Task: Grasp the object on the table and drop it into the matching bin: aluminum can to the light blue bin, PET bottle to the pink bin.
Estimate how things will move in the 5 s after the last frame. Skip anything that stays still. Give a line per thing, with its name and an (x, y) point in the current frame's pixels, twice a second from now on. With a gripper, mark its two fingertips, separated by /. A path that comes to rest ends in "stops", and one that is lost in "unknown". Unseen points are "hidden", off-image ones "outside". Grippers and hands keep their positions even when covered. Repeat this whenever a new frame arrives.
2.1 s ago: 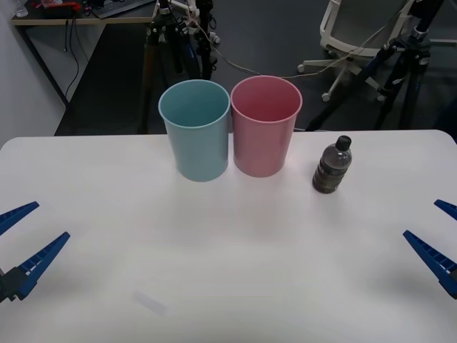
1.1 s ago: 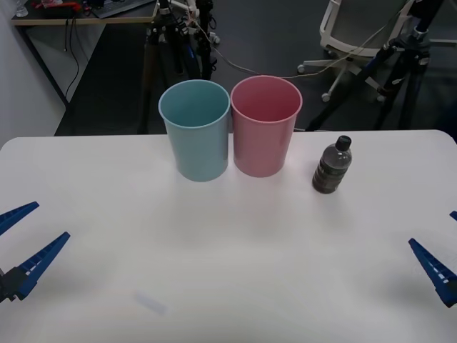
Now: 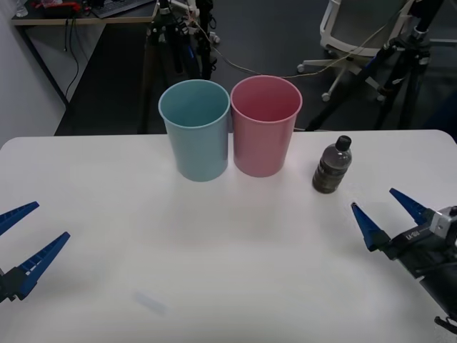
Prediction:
PET bottle with black cap: (333, 166) (333, 166) (333, 166) (333, 166) (333, 166) (333, 166) (334, 165) (340, 166) (355, 167) (370, 169) (379, 146)
robot's right gripper: (356, 206)/(391, 193) (336, 192)/(370, 180) (319, 184)/(353, 172) (311, 174)/(345, 164) (313, 164)/(348, 156) (310, 161)/(344, 153) (318, 158)/(338, 153) (326, 158)/(336, 156) (341, 183)/(351, 179) (356, 184)/(367, 178) (358, 137)/(369, 131)

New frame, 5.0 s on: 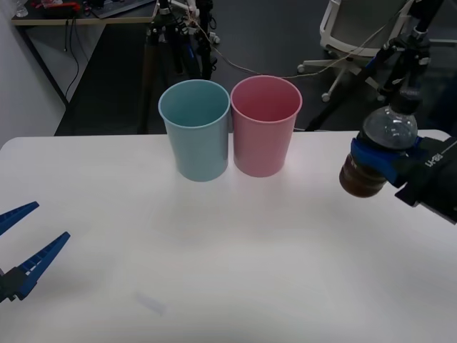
PET bottle with black cap: (379, 146) (359, 68) (312, 41) (288, 38) (269, 47) (264, 49) (263, 68) (268, 136) hidden hidden hidden
robot's right gripper: (358, 137)/(369, 131) (336, 58)/(347, 53) (292, 34)/(303, 30) (272, 32)/(283, 29) (251, 42)/(262, 38) (249, 45)/(259, 41) (239, 49)/(270, 38) (233, 49)/(270, 34) (235, 46)/(272, 31) (243, 43)/(280, 29) (275, 48)/(315, 33)

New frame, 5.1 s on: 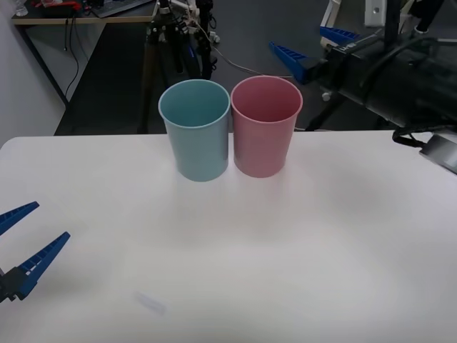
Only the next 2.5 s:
robot's right gripper: (279, 50)/(319, 35) (309, 93)/(342, 74) (334, 143)/(363, 123) (353, 181)/(381, 160) (380, 208)/(412, 189) (385, 217)/(418, 198)

